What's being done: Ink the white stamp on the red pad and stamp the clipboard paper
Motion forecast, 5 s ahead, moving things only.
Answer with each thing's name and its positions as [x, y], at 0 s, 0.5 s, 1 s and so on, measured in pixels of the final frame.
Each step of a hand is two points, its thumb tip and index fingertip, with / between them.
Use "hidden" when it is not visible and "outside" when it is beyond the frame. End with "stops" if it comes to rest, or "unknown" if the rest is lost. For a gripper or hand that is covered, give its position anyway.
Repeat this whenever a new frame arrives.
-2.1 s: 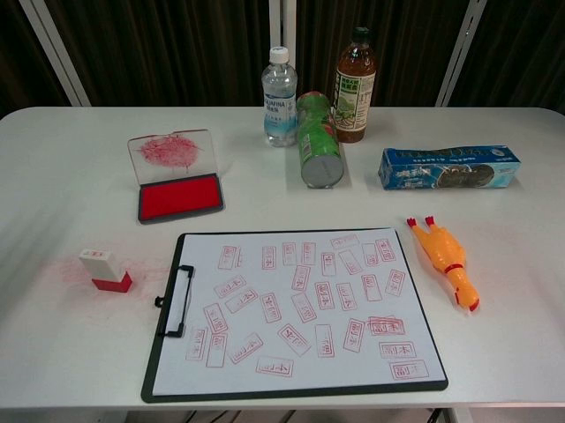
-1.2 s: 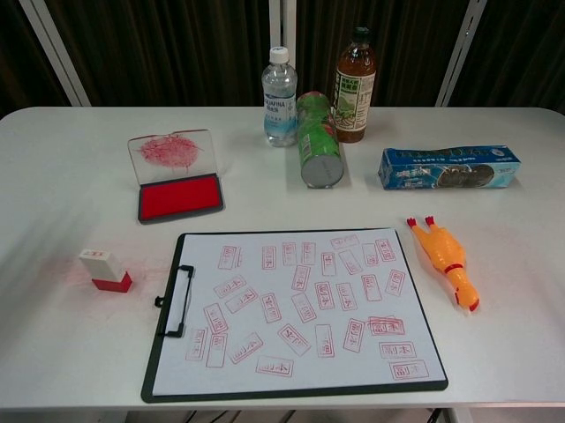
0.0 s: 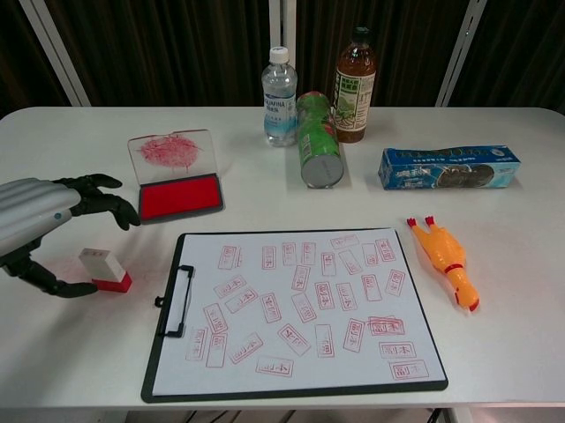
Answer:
white stamp with red base: [106, 271] [107, 269] [107, 268] [108, 267] [112, 253] [120, 217] [153, 185] [180, 173] [183, 176] [183, 184] [182, 186]
silver and black robot hand: [97, 287]/[125, 229] [103, 272]/[108, 246] [102, 271]/[105, 253] [103, 270]/[106, 252] [109, 255]/[107, 238] [119, 219]/[115, 200] [154, 187]/[148, 170] [182, 173]/[178, 158] [185, 177]/[180, 161] [185, 185]/[181, 169] [185, 188]/[180, 171]

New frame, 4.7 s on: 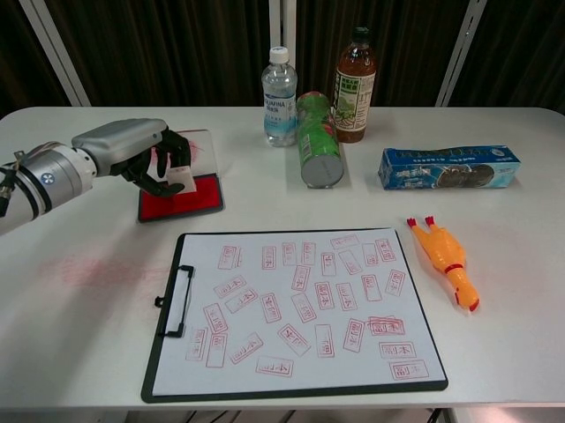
white stamp with red base: [182, 185] [183, 186] [184, 177] [218, 221] [248, 253] [265, 263] [269, 264] [269, 266] [270, 255] [204, 173] [82, 216]
silver and black robot hand: [184, 186]/[179, 170] [185, 189]/[181, 172] [186, 180]/[180, 162] [219, 224]/[215, 203] [248, 258]/[246, 236] [267, 267]/[264, 247] [271, 269]/[268, 249] [271, 272]/[267, 252] [272, 260]/[268, 239] [206, 178]/[199, 153] [84, 220]/[75, 198]

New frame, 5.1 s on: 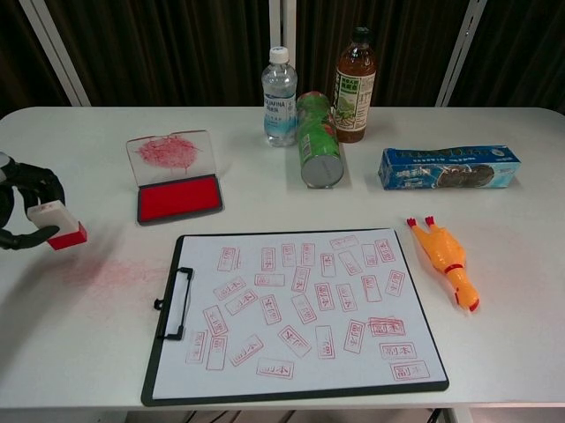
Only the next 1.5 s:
white stamp with red base: [57, 225] [63, 249] [65, 253] [65, 253]
silver and black robot hand: [59, 228]/[50, 207] [63, 252]/[54, 233] [62, 265]/[53, 235] [12, 275]/[28, 182]

